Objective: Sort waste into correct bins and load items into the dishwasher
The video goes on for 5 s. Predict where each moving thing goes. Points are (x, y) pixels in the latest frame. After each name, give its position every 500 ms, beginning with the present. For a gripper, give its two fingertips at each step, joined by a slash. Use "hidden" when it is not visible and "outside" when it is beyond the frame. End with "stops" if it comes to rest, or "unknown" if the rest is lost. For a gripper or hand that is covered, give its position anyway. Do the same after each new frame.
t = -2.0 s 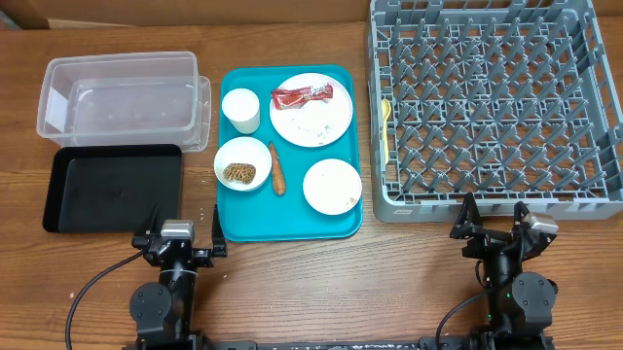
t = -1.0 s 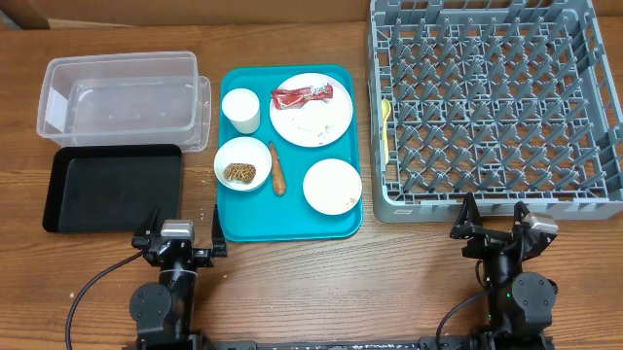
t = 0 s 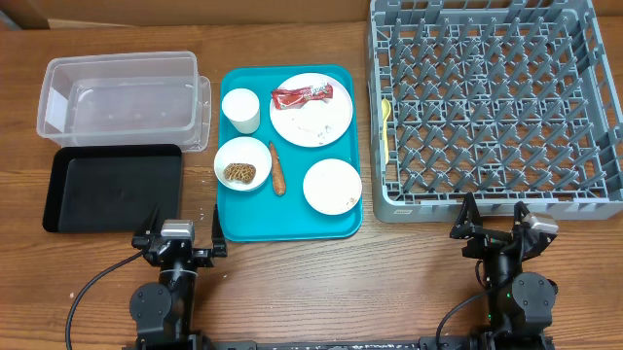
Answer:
robot's left gripper: (160, 206)/(214, 207) (160, 206)/(214, 207) (160, 206)/(214, 207) (160, 206)/(214, 207) (159, 206)/(213, 206) (152, 198)/(209, 199) (133, 134)/(198, 142) (232, 90)/(282, 105) (273, 130)/(308, 135) (270, 148)/(286, 148) (266, 162)/(281, 161)
robot's right gripper: (469, 195)/(518, 203) (469, 195)/(518, 203) (469, 195)/(518, 203) (466, 195)/(516, 202) (455, 196)/(499, 199) (494, 171)/(554, 167) (471, 107)/(533, 100) (448, 108)/(502, 102) (437, 123)/(487, 119) (437, 128)/(487, 124) (437, 129)/(487, 126)

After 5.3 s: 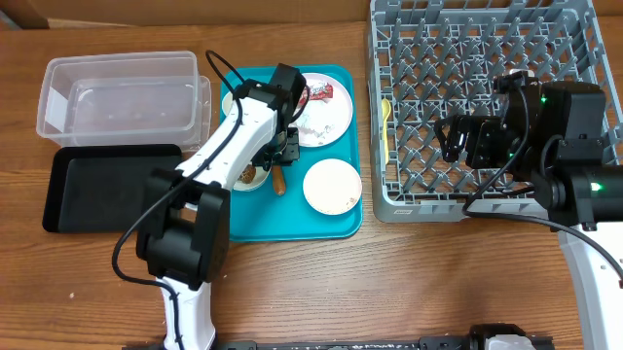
white bowl: (242, 163) (241, 168) (242, 148) (201, 121) (165, 151) (138, 175) (143, 173) (192, 145) (226, 153) (239, 176) (244, 185)
brown food scrap: (239, 173) (238, 178) (237, 157) (199, 130) hidden hidden (147, 215) (146, 214) hidden hidden hidden
robot's left gripper: (267, 163)/(279, 163) (270, 169)/(270, 169) (270, 139)/(270, 139) (222, 111)/(223, 111) (167, 157)/(167, 157) (137, 165)/(137, 165) (134, 163)/(134, 163) (186, 121)/(186, 121) (241, 148)/(242, 148) (273, 185)/(273, 185) (256, 185)/(279, 186)
robot's right gripper: (437, 129)/(487, 126) (439, 130)/(490, 127) (440, 130)/(491, 128) (440, 134)/(490, 132) (440, 146)/(491, 145) stops

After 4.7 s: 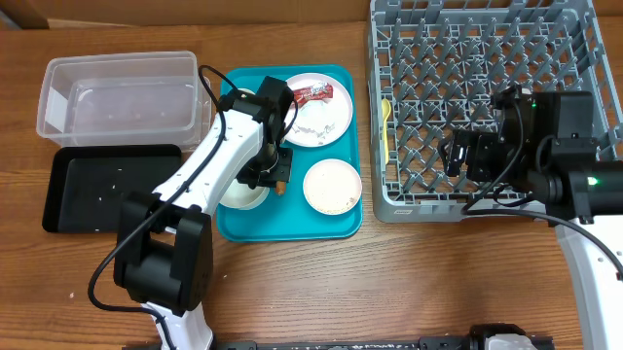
robot's left gripper: (268, 185)/(270, 185) (261, 169)/(286, 171) (328, 167)/(345, 178) (339, 196)/(351, 207) (347, 201)/(358, 214) (341, 200)/(351, 212) (344, 204)/(348, 209) (345, 203)/(350, 208) (327, 173)/(345, 177) (331, 158)/(351, 157) (333, 155)/(347, 152)

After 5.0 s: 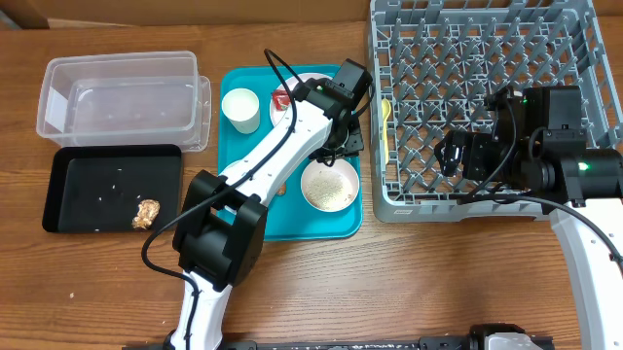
pale pink bowl: (330, 184) (327, 180) (317, 168) (316, 167) (298, 148) (233, 130) (154, 147) (131, 175) (120, 176) (115, 170) (109, 163)
white rice: (329, 189) (326, 185) (316, 172) (315, 172) (297, 152) (230, 135) (148, 154) (124, 184) (116, 191) (114, 195) (111, 199)
robot's left gripper: (333, 155)/(347, 152) (334, 160)/(348, 157) (343, 165)/(343, 164) (346, 171)/(346, 171) (333, 145)/(333, 145) (267, 109)/(267, 109) (172, 140)/(172, 139) (141, 160)/(141, 160) (112, 170)/(112, 170) (106, 157)/(106, 157) (90, 152)/(90, 152)

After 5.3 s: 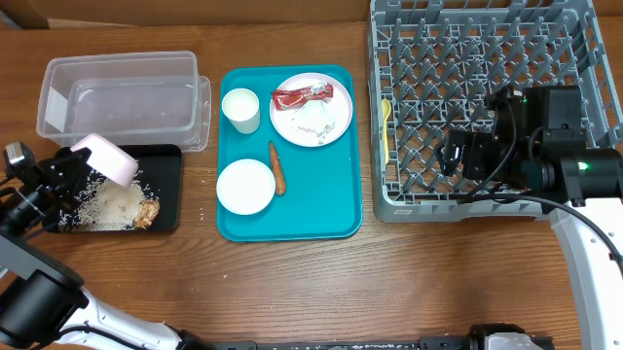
pale pink bowl: (106, 159) (106, 157) (143, 151) (236, 141) (315, 144) (321, 174) (311, 179) stops
crumpled white napkin: (313, 118) (313, 118) (313, 118) hidden hidden (313, 118) (313, 118) (313, 118) (313, 118) (267, 108) (210, 97)
robot's left gripper: (89, 151)/(89, 151) (87, 149)/(87, 149) (105, 144)/(105, 144) (239, 96)/(239, 96) (339, 158)/(340, 158) (339, 195)/(339, 195) (324, 191)/(338, 201) (317, 109)/(363, 124) (300, 89)/(335, 111) (318, 120)/(319, 121) (319, 80)/(319, 80)

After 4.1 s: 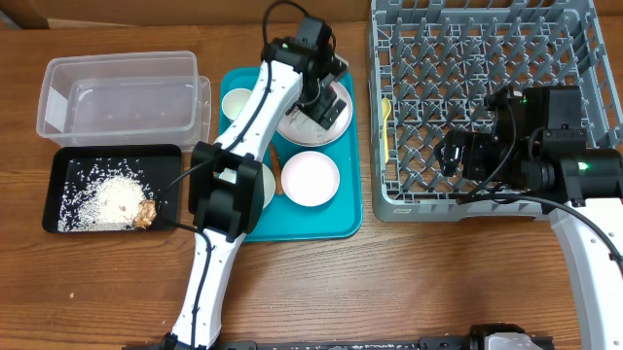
crumpled white napkin: (313, 118) (256, 106) (199, 94) (141, 83) (154, 91) (162, 96) stops
red wrapper: hidden hidden hidden (308, 92) (308, 92) (307, 93) (307, 95) (306, 97) (290, 60) (173, 91) (147, 108)
robot's left gripper: (302, 99)/(334, 121) (318, 119)/(319, 119) (305, 71)/(306, 71) (130, 79)/(152, 70) (173, 44)/(212, 37) (295, 55)/(326, 76) (296, 84)/(314, 96) (305, 103)/(308, 105) (301, 65)/(301, 65) (157, 79)/(158, 78) (143, 84)/(183, 70)

